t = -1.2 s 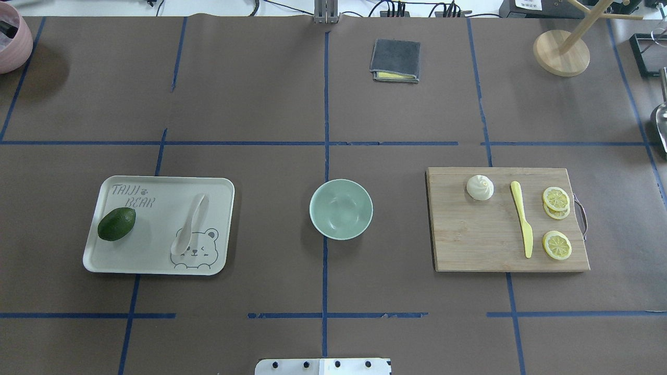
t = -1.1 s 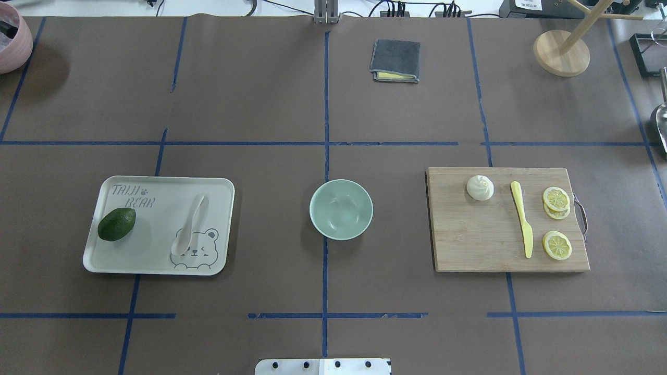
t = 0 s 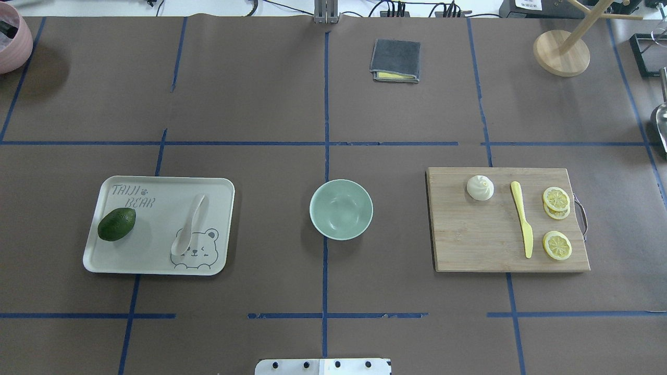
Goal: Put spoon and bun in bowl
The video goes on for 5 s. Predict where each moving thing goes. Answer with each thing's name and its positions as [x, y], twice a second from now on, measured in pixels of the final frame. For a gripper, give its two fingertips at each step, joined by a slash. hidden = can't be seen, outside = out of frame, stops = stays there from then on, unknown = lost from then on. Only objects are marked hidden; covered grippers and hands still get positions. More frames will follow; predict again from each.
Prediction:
white ceramic spoon: [188, 227] [188, 227] [188, 227] [188, 227] [188, 227] [188, 227] [186, 227] [207, 221] [249, 212] [295, 203] [330, 199]
robot's left gripper: outside [52, 144]/[80, 154] [166, 179]/[199, 190] [174, 189]/[205, 199] [176, 195]/[203, 204] [183, 208]/[206, 216] [191, 214]/[201, 217] [209, 208]/[216, 210] [299, 188]/[306, 188] [326, 174]/[332, 172] [309, 175]/[320, 171]
robot's right gripper: outside [663, 138]/outside [656, 138]/outside [653, 140]/outside [651, 141]/outside [651, 141]/outside [651, 142]/outside [649, 142]/outside [644, 141]/outside stops

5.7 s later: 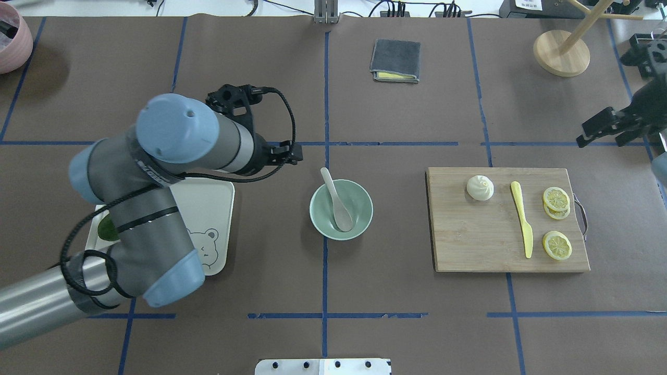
white steamed bun: [479, 187] [479, 187] [479, 187] [479, 187] [479, 187] [479, 187] [472, 182] [424, 174] [389, 188] [356, 206] [335, 218]
robot's left gripper: [257, 167]/[295, 160] [186, 143]/[225, 144] [178, 142]/[217, 143] [177, 142]/[216, 143] [177, 142]/[216, 143] [177, 142]/[216, 142] [176, 142]/[216, 142] [164, 144]/[204, 144] [156, 143]/[197, 143] [154, 143]/[195, 143] [132, 137]/[174, 141]
robot's right gripper: [581, 144]/[617, 143] [485, 166]/[521, 173] [465, 186]/[502, 192] [462, 190]/[497, 195] [463, 188]/[498, 192] [465, 187]/[493, 190] [462, 182]/[475, 183] [419, 169]/[432, 173] [349, 194]/[363, 199] [327, 208]/[348, 216] [340, 198]/[377, 213]

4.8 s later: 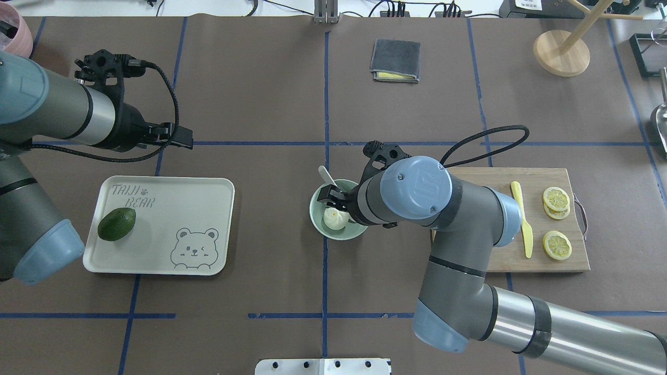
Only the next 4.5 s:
robot's left gripper: [147, 142]/[189, 144] [62, 108]/[106, 119] outside outside outside outside outside outside outside outside
robot's right gripper: [329, 205]/[363, 218] [398, 182]/[435, 195] [539, 148]/[578, 150] [659, 142]/outside outside outside outside stops

